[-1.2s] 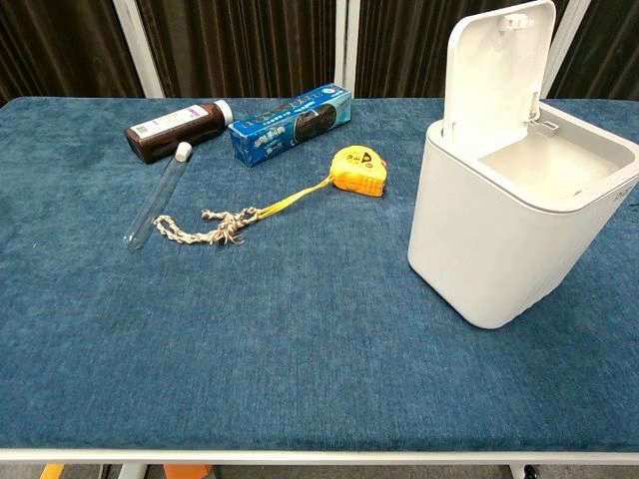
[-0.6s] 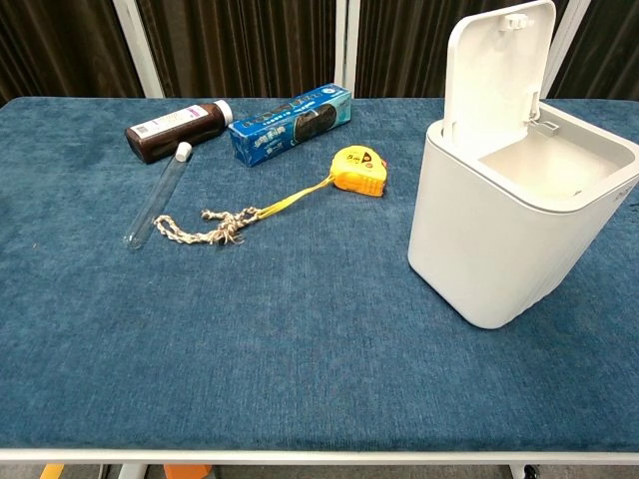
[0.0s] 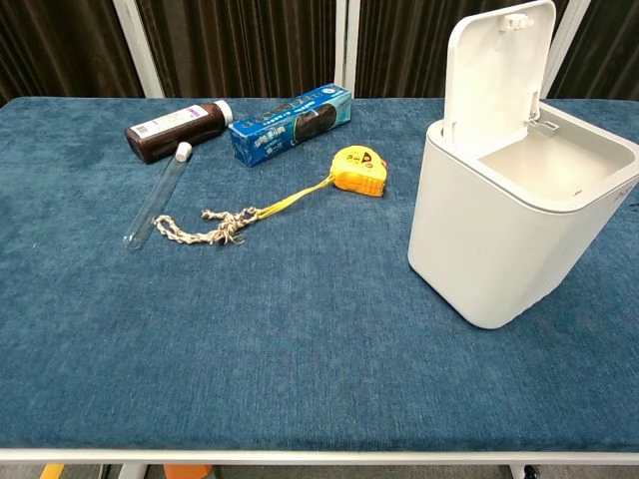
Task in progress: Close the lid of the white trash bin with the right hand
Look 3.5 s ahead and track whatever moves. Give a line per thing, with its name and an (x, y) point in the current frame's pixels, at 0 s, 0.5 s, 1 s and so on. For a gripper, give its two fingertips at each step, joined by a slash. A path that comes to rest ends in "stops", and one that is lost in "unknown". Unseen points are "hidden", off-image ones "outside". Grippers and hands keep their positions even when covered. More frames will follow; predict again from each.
white trash bin lid: (498, 78) (498, 78) (498, 78) (500, 78) (525, 84) (539, 125) (536, 148) (534, 151)
right gripper: outside outside outside (462, 11)/(490, 40) (493, 16)/(523, 47) (545, 67)/(570, 111) (560, 108)/(577, 152) outside

